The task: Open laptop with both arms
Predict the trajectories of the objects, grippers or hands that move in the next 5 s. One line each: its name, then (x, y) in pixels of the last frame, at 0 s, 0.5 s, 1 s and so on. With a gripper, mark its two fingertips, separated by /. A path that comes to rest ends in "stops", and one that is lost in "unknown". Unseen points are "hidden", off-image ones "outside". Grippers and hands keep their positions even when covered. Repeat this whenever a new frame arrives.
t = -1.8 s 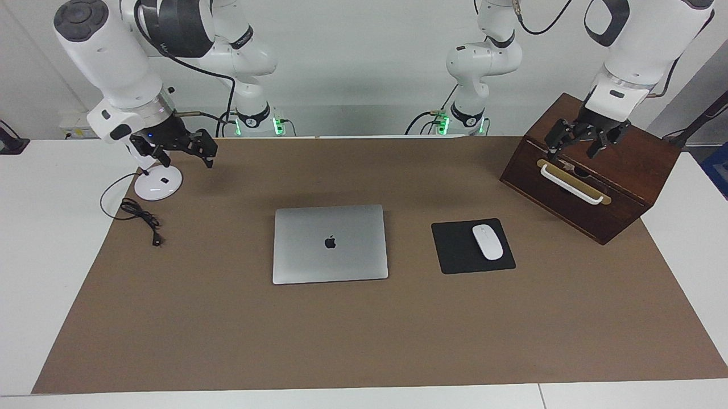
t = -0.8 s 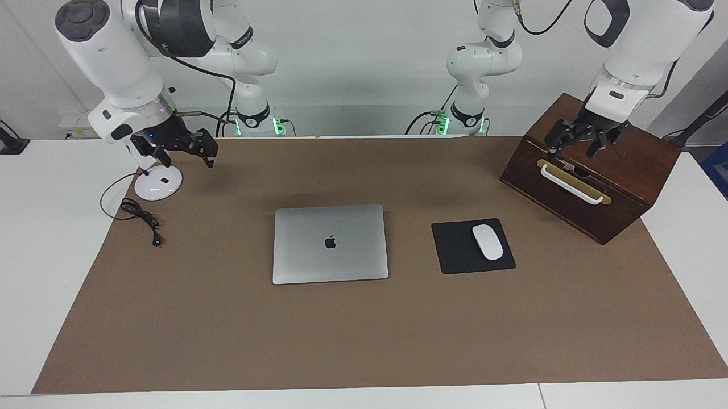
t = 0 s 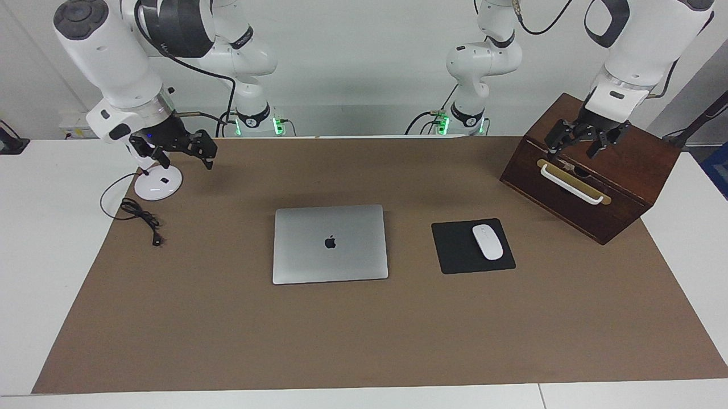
robot's left gripper: (552, 159)/(588, 156) (550, 165)/(584, 161) (559, 167)/(561, 166) (562, 171)/(562, 171) (546, 182)/(547, 182) (504, 193)/(505, 193) (462, 195)/(462, 195) (434, 196)/(435, 196) (420, 193)/(421, 194) (401, 186)/(402, 186) (389, 187)/(389, 187)
robot's right gripper: (167, 166)/(207, 167) (168, 168)/(208, 168) (174, 177)/(214, 173) (203, 180)/(242, 171) (234, 192)/(269, 179) (261, 191)/(290, 176) (279, 202)/(303, 187) (286, 207)/(307, 191) (297, 206)/(315, 190) (302, 217)/(318, 200) (302, 218)/(318, 201)

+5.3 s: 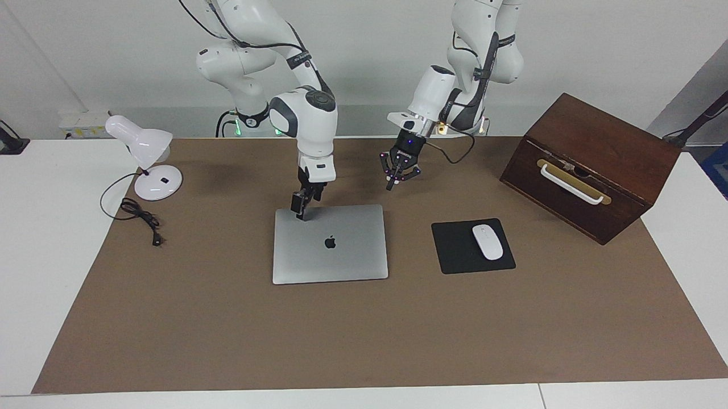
robot's left gripper: (388, 190)/(388, 190) (383, 195)/(384, 195) (378, 203)/(379, 203) (379, 210)/(380, 210) (381, 213)/(381, 213) (379, 217)/(379, 217) stops

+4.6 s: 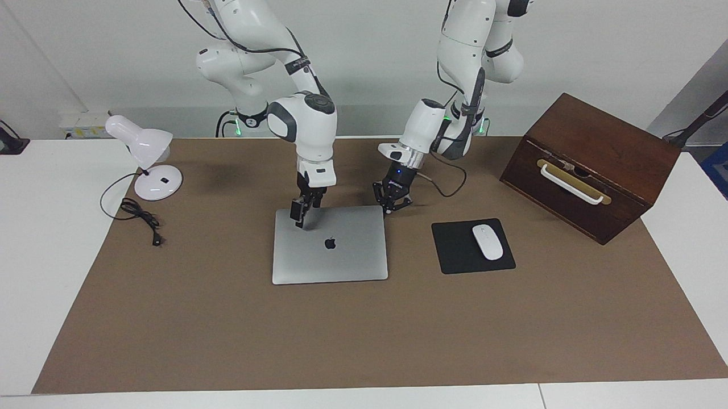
robot's right gripper: (300, 227)/(315, 210) (298, 225)/(314, 208) (298, 225)/(313, 208) (287, 236)/(306, 219) (277, 246)/(298, 229) (257, 255)/(284, 237) (235, 271)/(265, 251) (228, 279)/(261, 259) (230, 272)/(264, 252) (216, 238)/(253, 219) (198, 198)/(239, 188)

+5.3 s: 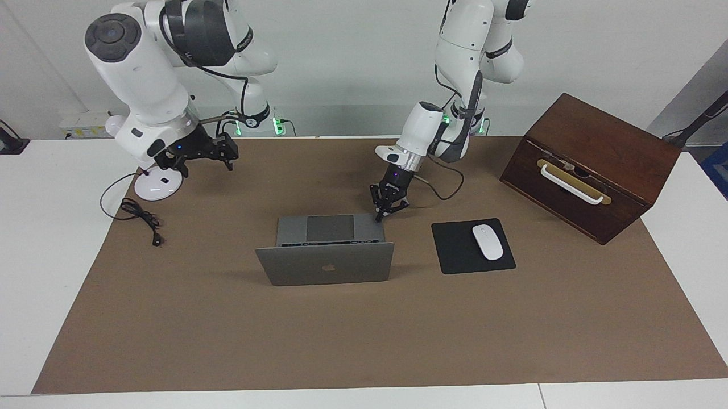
robot's left gripper: (378, 222)/(378, 222) (377, 222)/(378, 222) (377, 223)/(377, 223) (377, 223)/(377, 223) (377, 222)/(377, 222) (381, 207)/(381, 207) (406, 186)/(406, 186) (439, 167)/(440, 167) (469, 156)/(487, 159) (488, 154)/(523, 156) (519, 155)/(553, 154)
robot's right gripper: (188, 174)/(229, 169) (187, 164)/(227, 159) (185, 160)/(225, 155) (183, 167)/(223, 163) (177, 168)/(217, 165) stops

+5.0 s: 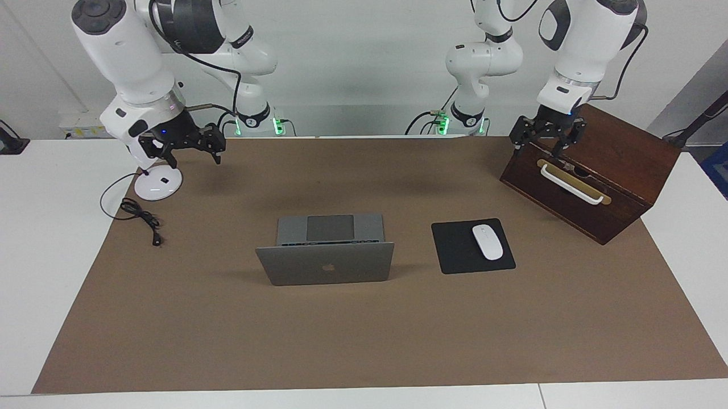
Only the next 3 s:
robot's left gripper: (518, 155)/(553, 154) (527, 155)/(562, 154) (549, 146)/(587, 145) (552, 151)/(589, 149) (549, 154)/(585, 153) (557, 151)/(592, 148) (558, 151)/(593, 147)

